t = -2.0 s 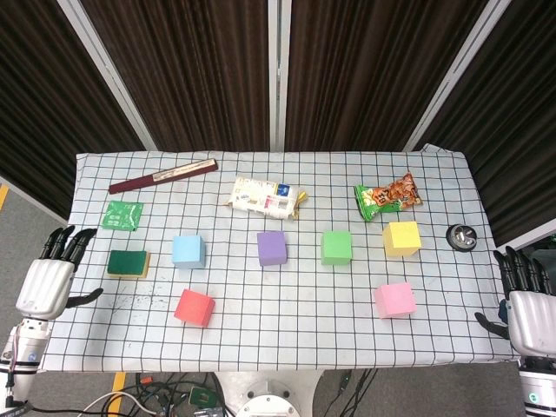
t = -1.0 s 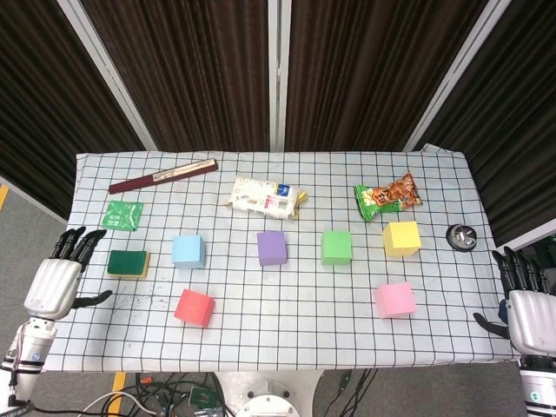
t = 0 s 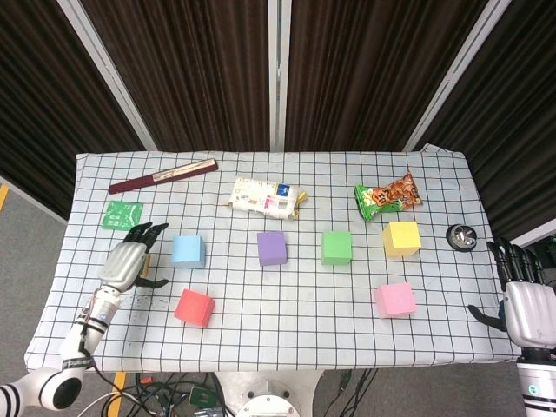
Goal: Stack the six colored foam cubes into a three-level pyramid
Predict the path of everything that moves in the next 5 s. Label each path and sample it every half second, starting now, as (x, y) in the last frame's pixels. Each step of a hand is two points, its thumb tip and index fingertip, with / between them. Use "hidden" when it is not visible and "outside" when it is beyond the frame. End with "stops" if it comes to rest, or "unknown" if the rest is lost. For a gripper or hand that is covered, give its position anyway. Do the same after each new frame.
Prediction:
light blue foam cube: (189, 252) (189, 252) (189, 252) (203, 250) (229, 253) (240, 252) (242, 251) stops
left robot hand: (168, 281)/(168, 224) (186, 274)/(187, 219) (189, 269)/(189, 218) (205, 263)/(205, 213) (231, 267)/(234, 217) (243, 265)/(246, 216) (244, 264)/(249, 215) (247, 261)/(250, 213) stops
right robot hand: (468, 306)/(488, 242) (476, 306)/(500, 242) (484, 308)/(512, 244) (485, 308)/(512, 245) (486, 308)/(512, 247) (486, 310)/(514, 248) stops

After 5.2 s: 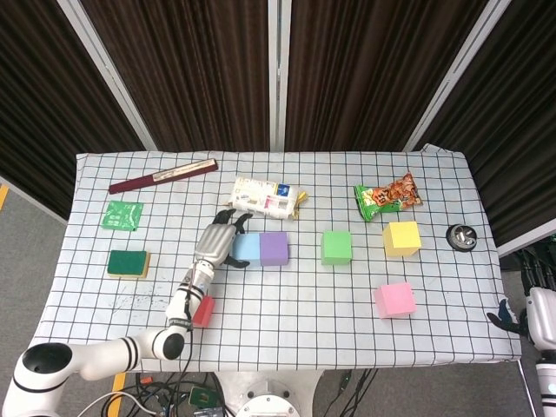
green foam cube: (336, 248) (336, 248) (336, 248) (336, 248) (336, 248) (336, 248) (334, 246) (320, 244) (309, 246) (303, 248) (300, 248)
left robot hand: (249, 262)/(252, 215) (248, 265)/(252, 216) (222, 263)/(224, 209) (152, 261)/(148, 203) (100, 283)/(90, 224) (82, 298)/(69, 240) (80, 303)/(66, 246) stops
right robot hand: (487, 314)/(514, 252) (487, 314)/(514, 252) (479, 308)/(500, 245) (445, 281)/(450, 217) (386, 266)/(379, 206) (352, 264)/(343, 208) (334, 261)/(326, 207) (317, 259)/(303, 207) (306, 260)/(289, 209) (299, 262)/(284, 210) (296, 262)/(280, 210)

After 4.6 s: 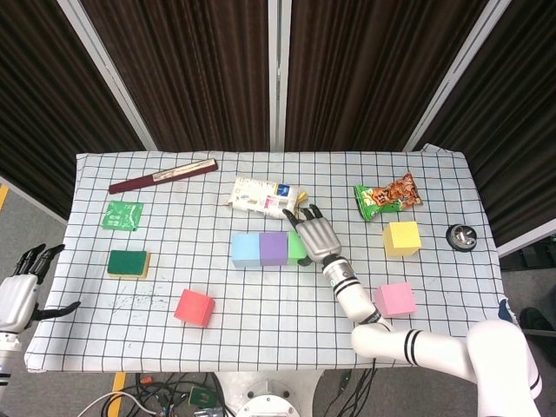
left robot hand: (80, 302)/(64, 245) (78, 302)/(62, 246) (80, 303)/(63, 246) (80, 303)/(65, 246) (81, 303)/(65, 247) (81, 303)/(66, 246) (83, 302)/(67, 246) (83, 302)/(67, 246) (83, 302)/(67, 246) (83, 303)/(68, 247) (101, 313)/(93, 254)
right robot hand: (298, 262)/(283, 209) (295, 262)/(280, 210) (294, 262)/(279, 210) (295, 262)/(282, 210) (294, 263)/(282, 211) (292, 263)/(280, 211) (292, 264)/(279, 211) (291, 264)/(278, 212) (291, 266)/(277, 214) (293, 266)/(279, 213) (322, 251)/(314, 190)

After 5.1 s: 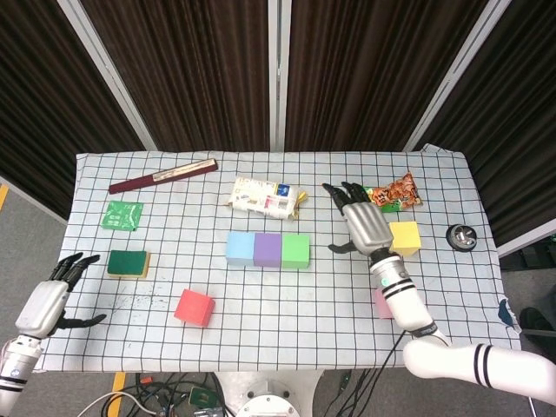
red foam cube: (195, 308) (195, 308) (195, 308) (196, 305) (176, 264) (204, 242) (231, 237) (238, 239) stops
left robot hand: (106, 315)/(99, 256) (148, 323)/(155, 267) (178, 329)/(198, 276) (188, 321)/(207, 274) (171, 280)/(177, 228) (202, 256)/(203, 201) (231, 251)/(233, 197) (238, 252)/(241, 199) (238, 251)/(243, 200) (216, 248)/(218, 194) (132, 274)/(125, 218)
right robot hand: (329, 247)/(323, 184) (376, 241)/(386, 175) (408, 239)/(428, 173) (416, 242)/(437, 177) (424, 241)/(448, 177) (440, 238)/(470, 175) (447, 239)/(479, 177) (449, 240)/(480, 180) (449, 241)/(480, 180) (438, 241)/(466, 178) (372, 246)/(374, 182)

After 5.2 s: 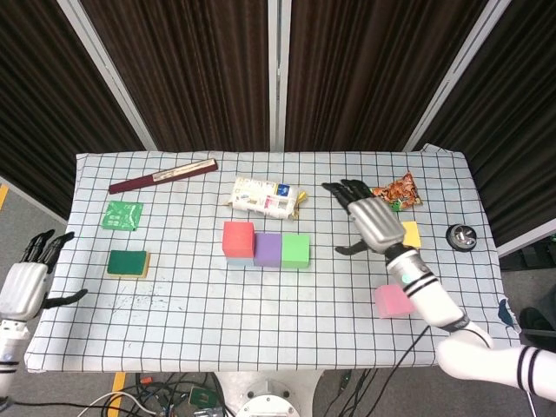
red foam cube: (238, 240) (238, 240) (238, 240) (238, 239) (238, 239) (237, 237) (239, 234) (250, 239) stops
left robot hand: (87, 290)/(74, 233) (83, 311)/(70, 253) (90, 311)/(75, 253) (100, 310)/(86, 253) (100, 310)/(86, 252) (99, 311)/(85, 254) (100, 311)/(86, 255) (103, 312)/(91, 255) stops
right robot hand: (335, 248)/(322, 184) (267, 266)/(243, 212) (250, 260)/(226, 206) (247, 251)/(225, 197) (247, 253)/(225, 197) (243, 256)/(226, 200) (244, 250)/(228, 192) (256, 255)/(237, 199) stops

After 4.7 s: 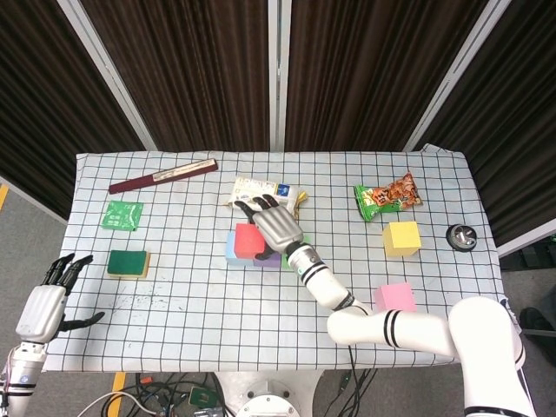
pink foam cube: (395, 301) (395, 301) (395, 301) (395, 301) (395, 301) (395, 301) (395, 301) (396, 295) (389, 270) (347, 236) (301, 237)
left robot hand: (104, 313)/(92, 256) (105, 313)/(93, 256) (105, 313)/(93, 256) (103, 311)/(91, 254) (106, 308)/(94, 252) (114, 313)/(105, 257) (118, 316)/(112, 260) (117, 317)/(111, 260) (119, 315)/(112, 259) stops
right robot hand: (255, 256)/(235, 202) (255, 256)/(235, 202) (257, 256)/(236, 202) (277, 256)/(257, 200) (354, 278)/(340, 215) (394, 306)/(374, 247) (413, 322)/(390, 268) (397, 313)/(375, 260) (388, 287)/(372, 228) (346, 251)/(326, 192) (300, 252)/(273, 198)

